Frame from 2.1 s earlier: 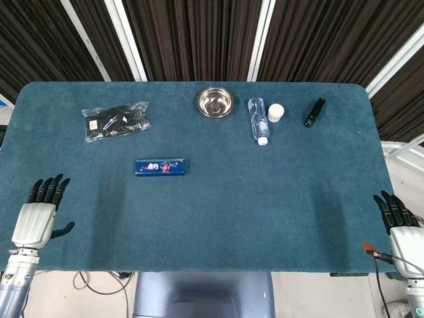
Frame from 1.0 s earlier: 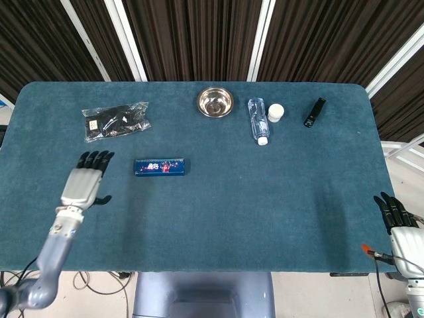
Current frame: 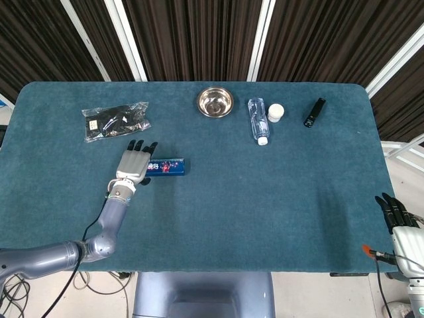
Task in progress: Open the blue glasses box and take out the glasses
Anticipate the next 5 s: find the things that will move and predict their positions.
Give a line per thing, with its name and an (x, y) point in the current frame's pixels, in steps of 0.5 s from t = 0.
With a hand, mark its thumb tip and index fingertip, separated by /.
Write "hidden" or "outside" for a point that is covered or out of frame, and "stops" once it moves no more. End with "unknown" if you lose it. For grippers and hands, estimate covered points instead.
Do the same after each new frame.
blue glasses box: (160, 167) (160, 167) (160, 167) (160, 167) (160, 166) (160, 165) (160, 163) (160, 159) stops
left robot hand: (150, 178)/(157, 142) (155, 176)/(162, 144) (157, 175)/(164, 144) (158, 174)/(165, 144) (157, 172)/(165, 142) (156, 166)/(163, 137) (153, 157)/(160, 128) (151, 154)/(157, 125) (147, 167)/(156, 135) (143, 184)/(153, 148) (140, 187)/(151, 152)

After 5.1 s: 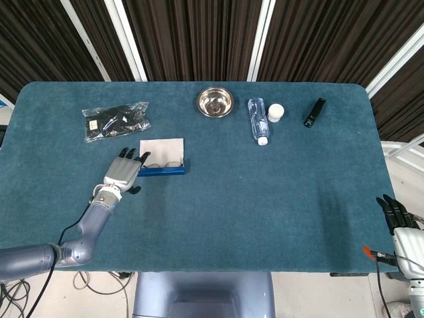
blue glasses box: (161, 158) (160, 158) (156, 163) (156, 171) (159, 177) (163, 181) (165, 183) stops
wire-rimmed glasses: (163, 166) (163, 166) (163, 169) (165, 172) (169, 175) (172, 176) stops
left robot hand: (140, 187)/(150, 152) (139, 191)/(150, 156) (142, 201)/(154, 167) (153, 210)/(167, 176) (165, 213)/(182, 179) (175, 212)/(193, 179) (180, 207)/(198, 175) (183, 203)/(200, 170) (182, 200)/(202, 165) (180, 195)/(202, 159) (182, 191)/(205, 158)

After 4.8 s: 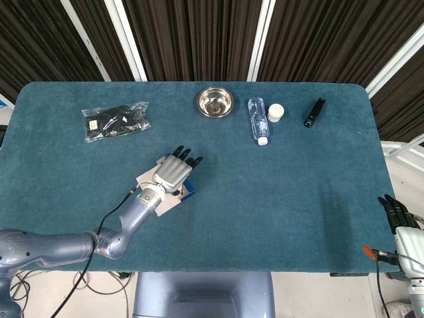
blue glasses box: (166, 184) (166, 184) (170, 183) (172, 180) (173, 178) (173, 178) (173, 178) (175, 178) (179, 179) (177, 183) (171, 189)
wire-rimmed glasses: (174, 178) (174, 178) (176, 176) (178, 172) (178, 169) (178, 169) (178, 169) (179, 168) (180, 168) (177, 171) (170, 178)
left robot hand: (180, 191)/(203, 158) (186, 191)/(209, 158) (192, 183)/(213, 151) (191, 174)/(207, 141) (187, 169)/(204, 136) (183, 168)/(198, 135) (183, 167)/(198, 136) (184, 166)/(198, 137) (184, 166)/(197, 138) (182, 168)/(195, 141) (174, 174)/(189, 148)

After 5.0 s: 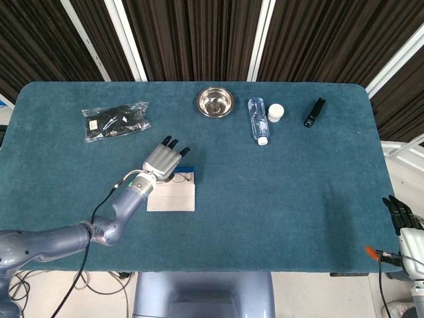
blue glasses box: (171, 189) (164, 187) (162, 181) (161, 179) (164, 174) stops
wire-rimmed glasses: (170, 178) (162, 180) (160, 186) (161, 190) (163, 185) stops
left robot hand: (174, 174)/(189, 148) (164, 173)/(181, 147) (161, 169)/(180, 144) (162, 167)/(182, 142) (164, 163)/(183, 137) (162, 161)/(180, 134) (165, 175)/(180, 140) (153, 187)/(164, 154) (148, 187)/(156, 160) (150, 188)/(154, 168) (157, 184)/(159, 172)

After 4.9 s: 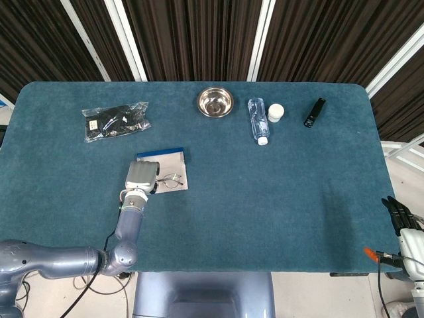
wire-rimmed glasses: (162, 184) (162, 184) (162, 184) (162, 183) (162, 183) (162, 183) (162, 183) (167, 190) (167, 201) (167, 205) (170, 205)
left robot hand: (157, 184)/(158, 172) (159, 185)/(160, 174) (160, 184)/(161, 175) (161, 183)/(162, 176) (162, 183)/(163, 177) (163, 183)/(164, 178) (163, 184)/(165, 179) (167, 189)/(168, 185) (167, 200)/(168, 195) (168, 204)/(169, 199) (170, 205)/(172, 197)

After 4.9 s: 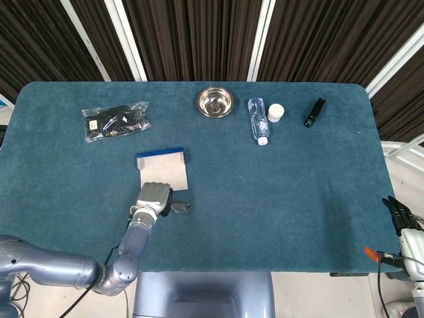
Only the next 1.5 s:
left robot hand: (170, 205)/(172, 198) (170, 207)/(173, 191) (165, 209)/(171, 182) (150, 209)/(163, 166)

